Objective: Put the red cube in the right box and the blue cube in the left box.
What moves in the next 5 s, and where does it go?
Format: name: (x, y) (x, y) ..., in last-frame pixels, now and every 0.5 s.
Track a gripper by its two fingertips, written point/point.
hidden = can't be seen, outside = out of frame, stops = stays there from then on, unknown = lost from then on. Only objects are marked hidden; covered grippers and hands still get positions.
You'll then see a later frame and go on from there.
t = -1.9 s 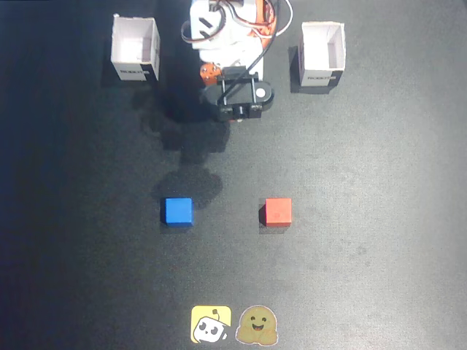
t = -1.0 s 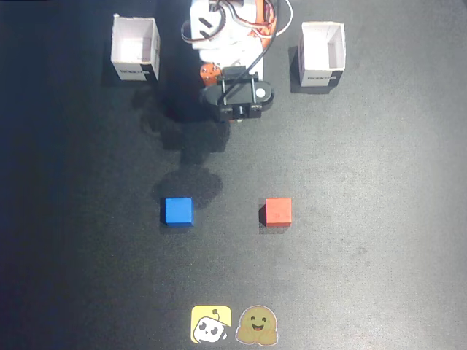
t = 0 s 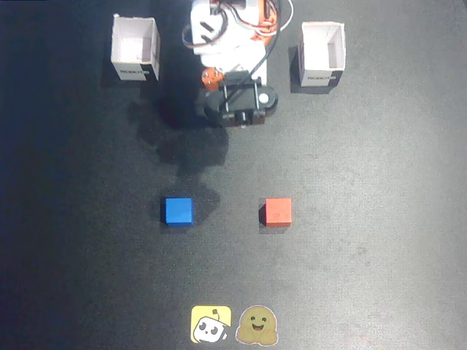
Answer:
red cube: (278, 212) (278, 212) (278, 212) (278, 212) (278, 212) (278, 212) (271, 212) (224, 186) (158, 143) (119, 86) (118, 50)
gripper: (241, 127)/(241, 127) (261, 151)/(255, 151) (279, 178)/(256, 179) (292, 198)/(264, 199) (298, 211)/(265, 211) (298, 212)/(265, 212) (292, 212)/(272, 212) (255, 202)/(233, 201) (172, 151)/(152, 141) (133, 92)/(117, 77) (128, 58)/(118, 40)

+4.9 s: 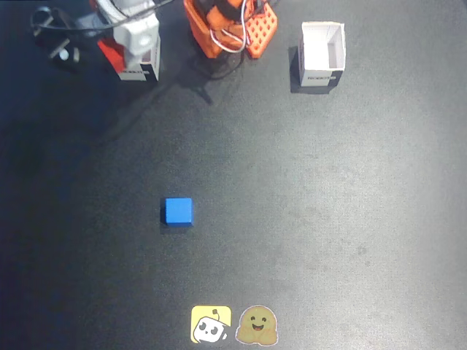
red cube: (117, 53) (123, 39) (123, 35) (128, 44) (133, 54) hidden hidden (133, 54) stops
gripper: (130, 65)/(118, 47) (136, 49)/(129, 30) (136, 49)/(129, 30) (135, 48)/(126, 24) (136, 60)/(133, 55) (163, 93)/(160, 91) (208, 107)/(208, 107) (229, 121)/(229, 121) (208, 154)/(207, 154) (195, 184)/(187, 182) (193, 200)/(168, 197)

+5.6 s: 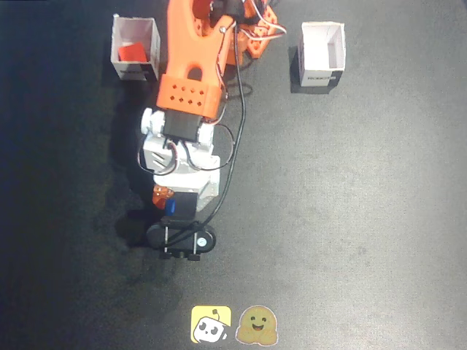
blue cube: (179, 211) (179, 211) (180, 214) (208, 186) (235, 158) (263, 129) (293, 93) (324, 57) (326, 47) (333, 45) (331, 51)
gripper: (198, 209)/(171, 207) (199, 214)/(171, 212) (197, 221)/(176, 220) (199, 204)/(178, 203) (228, 173)/(206, 173) (285, 138)/(263, 141) (325, 90)/(305, 98) (338, 52)/(320, 63) (332, 44)/(315, 56) (341, 43)/(325, 55) (344, 43)/(327, 57)

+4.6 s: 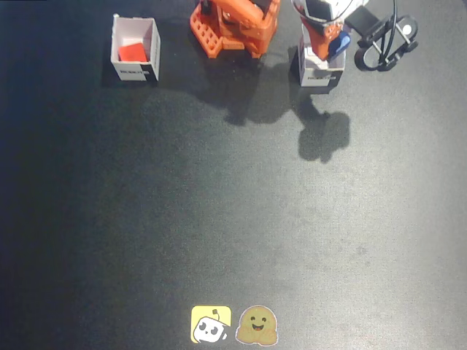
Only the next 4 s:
blue cube: (335, 44) (330, 53) (325, 61) stops
gripper: (343, 43)/(327, 56) (345, 42)/(326, 59) (347, 44)/(337, 51) (350, 65)/(350, 65) (296, 116)/(296, 116) (228, 123)/(228, 123) (233, 112)/(233, 112) (235, 119)/(235, 119) (237, 119)/(237, 119)

